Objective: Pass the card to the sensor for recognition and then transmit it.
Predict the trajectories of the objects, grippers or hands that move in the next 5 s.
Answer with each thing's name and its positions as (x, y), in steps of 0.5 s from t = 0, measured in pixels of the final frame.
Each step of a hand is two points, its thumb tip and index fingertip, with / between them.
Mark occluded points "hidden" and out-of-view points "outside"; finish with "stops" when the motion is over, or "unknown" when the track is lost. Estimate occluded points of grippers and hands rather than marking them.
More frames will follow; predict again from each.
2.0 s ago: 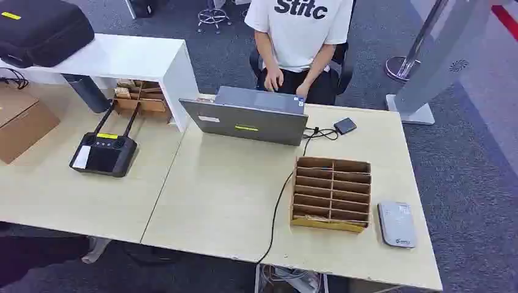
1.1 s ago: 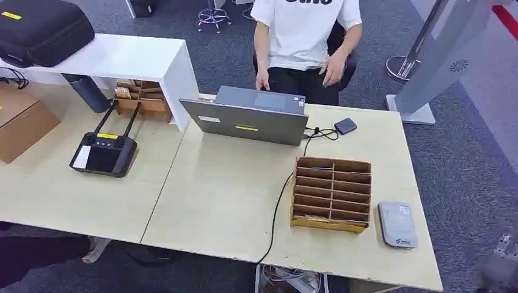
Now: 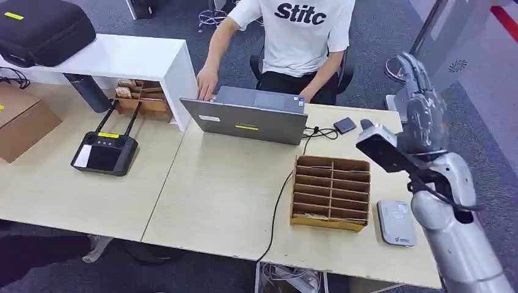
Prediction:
yellow printed card: (206, 101) (208, 96) (235, 59) (312, 78) (322, 81) (333, 84) (344, 87) (379, 134) (414, 182) (420, 213) (410, 231)
robot hand: (365, 123)/(400, 56) (337, 99)/(355, 31) (317, 86)/(329, 37) (319, 87)/(329, 44) (329, 88)/(340, 54) (339, 89)/(350, 64) (350, 90)/(360, 74) (381, 138)/(393, 127) (413, 186)/(425, 180) (418, 217)/(431, 213) (408, 233)/(422, 229)
human hand on the left: (210, 98)/(202, 100) (212, 90)/(206, 91) (238, 49)/(231, 53) (308, 74)/(316, 70) (307, 56)/(315, 50) (305, 37)/(314, 30) (304, 18)/(313, 11) outside outside outside outside
human hand on the right: (299, 97)/(303, 104) (302, 98)/(305, 104) (303, 92)/(305, 100) (305, 91)/(306, 99) (302, 92)/(304, 100) (299, 93)/(301, 100) (295, 95)/(299, 101) (291, 94)/(294, 100) (287, 93)/(290, 99) stops

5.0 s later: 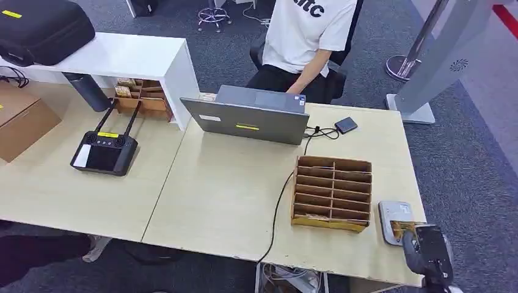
yellow printed card: (410, 231) (409, 234) (409, 237) (407, 239) (406, 235) (416, 222) (382, 135) (346, 66) (328, 71) (330, 76) (329, 77)
robot hand: (408, 233)/(422, 229) (408, 236)/(422, 233) (408, 238)/(422, 235) (405, 242)/(418, 237) (405, 237)/(417, 231) (413, 227)/(428, 218) (381, 140)/(392, 131) (346, 73)/(352, 54) (327, 79)/(331, 59) (329, 83)/(333, 63) (329, 84)/(333, 63)
human hand on the left: outside outside outside outside outside outside (280, 35)/(286, 32) (289, 46)/(295, 44) (300, 66)/(309, 57) (315, 78)/(321, 74) (313, 76)/(319, 76)

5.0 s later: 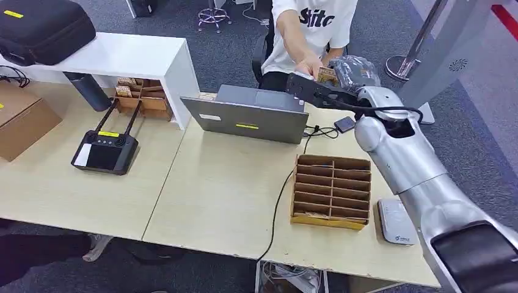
yellow printed card: (329, 77) (283, 80) (236, 84) (206, 92) (206, 99) stops
robot hand: (329, 84)/(333, 63) (352, 115)/(369, 79) (375, 146)/(406, 94) (392, 167)/(434, 105) (394, 177)/(449, 124) (362, 187)/(399, 135) (343, 193)/(369, 142) (336, 193)/(359, 145) (336, 180)/(354, 139) stops
human hand on the left: (313, 76)/(319, 76) (274, 76)/(276, 77) (235, 77)/(232, 77) (211, 87)/(204, 87) (214, 95)/(207, 97) (215, 95)/(206, 99) (213, 97)/(202, 97) (213, 97)/(203, 95) (214, 95)/(203, 94) (214, 95)/(205, 95) (230, 94)/(223, 94)
human hand on the right: (293, 93)/(296, 100) (290, 92)/(293, 99) (287, 91)/(290, 98) stops

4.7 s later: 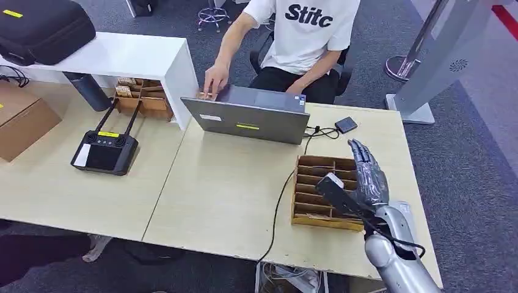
thin pale card: (351, 174) (351, 174) (351, 174) (351, 174) (351, 174) (352, 175) (354, 173) (367, 156) (388, 128) (364, 93) (343, 78)
robot hand: (333, 179)/(350, 142) (338, 179)/(355, 142) (342, 180)/(360, 143) (347, 180)/(358, 152) (350, 180)/(355, 160) (353, 177)/(355, 169) (355, 174)/(356, 169) (367, 156)/(368, 151) (387, 127)/(388, 122) (364, 95)/(366, 89) (342, 81)/(345, 73)
human hand on the left: (215, 96)/(206, 96) (241, 92)/(234, 94) (267, 89)/(262, 92) (271, 87)/(267, 91) (270, 87)/(266, 90) (268, 87)/(264, 90) (268, 87)/(264, 90) (269, 86)/(265, 90) (270, 86)/(266, 90) (312, 67)/(321, 64) (333, 72)/(343, 69)
human hand on the right: (286, 91)/(288, 97) (286, 91)/(288, 98) (286, 92)/(288, 98) outside outside outside outside outside (286, 46)/(283, 55) (297, 92)/(299, 99) (300, 94)/(303, 100)

